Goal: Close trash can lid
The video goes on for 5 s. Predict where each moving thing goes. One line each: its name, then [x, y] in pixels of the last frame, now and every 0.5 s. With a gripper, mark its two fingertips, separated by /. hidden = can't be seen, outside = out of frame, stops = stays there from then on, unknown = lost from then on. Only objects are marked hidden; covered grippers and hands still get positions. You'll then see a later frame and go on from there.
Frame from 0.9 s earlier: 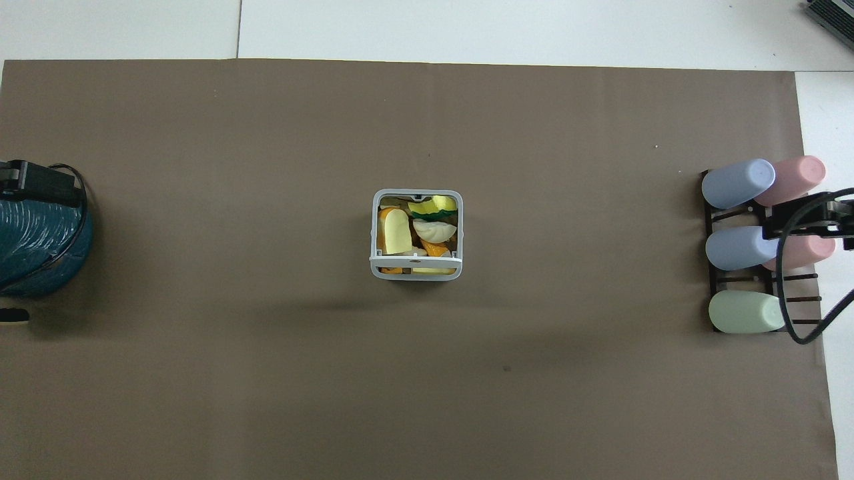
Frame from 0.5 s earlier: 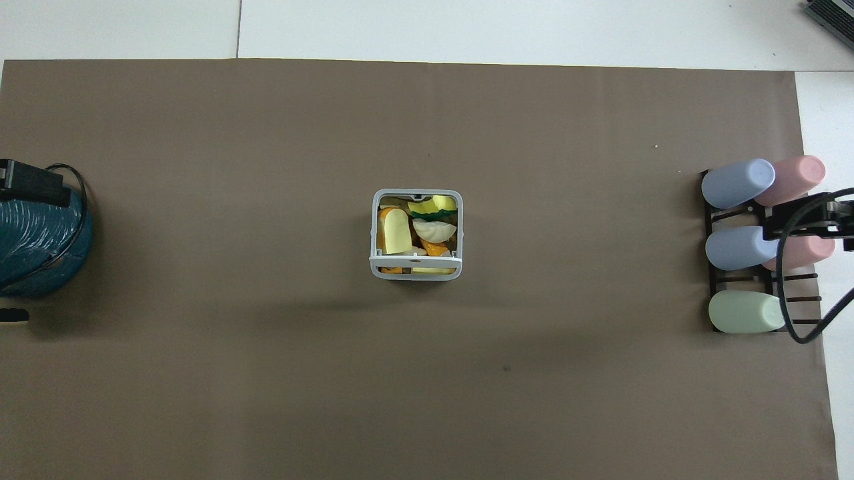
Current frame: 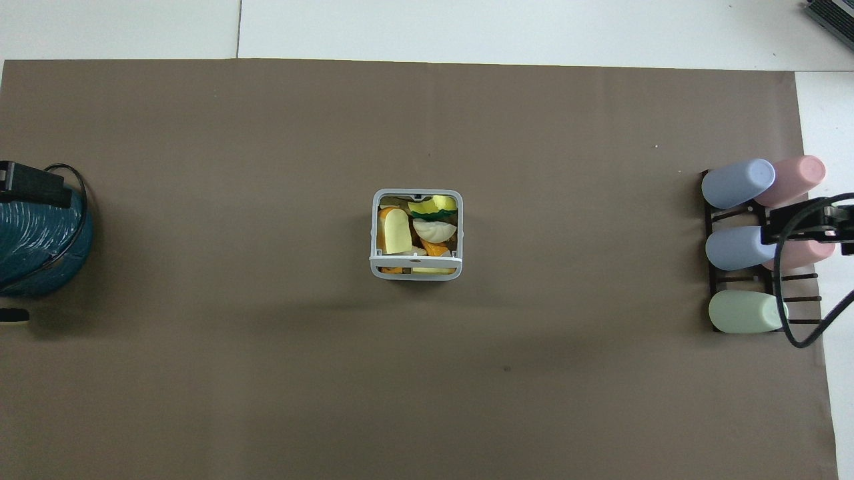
white trash can lid: [416, 263] [416, 263] [416, 263] [416, 263] [416, 263] [416, 260] [416, 247] [416, 238] stops
left gripper: [71, 195]/[69, 203] [84, 188]/[83, 196] [213, 221]/[210, 230] [332, 258]/[329, 267] [406, 282]/[402, 291] [434, 276]/[430, 284] [442, 254]/[438, 262] [446, 242]/[442, 250] [454, 234]/[450, 242] [433, 234]/[429, 242] [318, 234]/[315, 243]
right gripper: [762, 237]/[762, 229] [760, 239]/[760, 231] [741, 230]/[741, 222] [723, 226]/[723, 218] [723, 228]/[723, 220] [759, 234]/[759, 226] stops

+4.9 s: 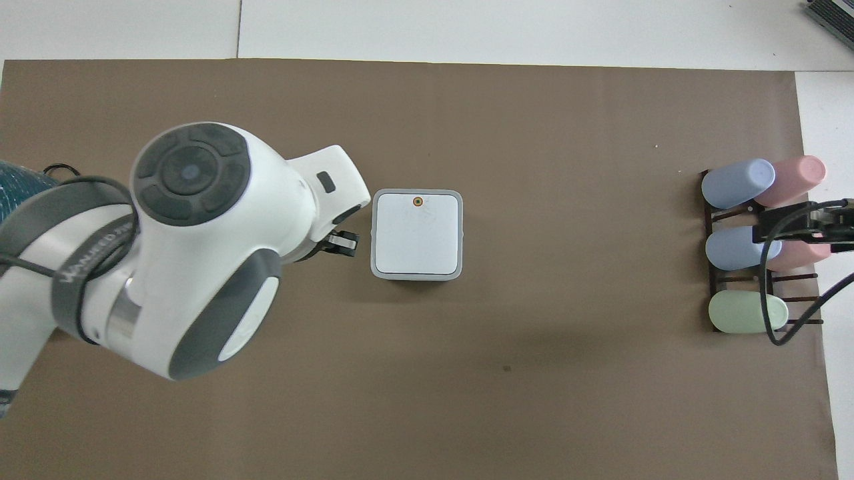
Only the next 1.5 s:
left gripper: [356, 241]/[354, 251] [200, 212]/[197, 221] [146, 199]/[144, 208] [91, 208]/[89, 216]
right gripper: [753, 236]/[753, 228] [755, 217]/[755, 209] stops

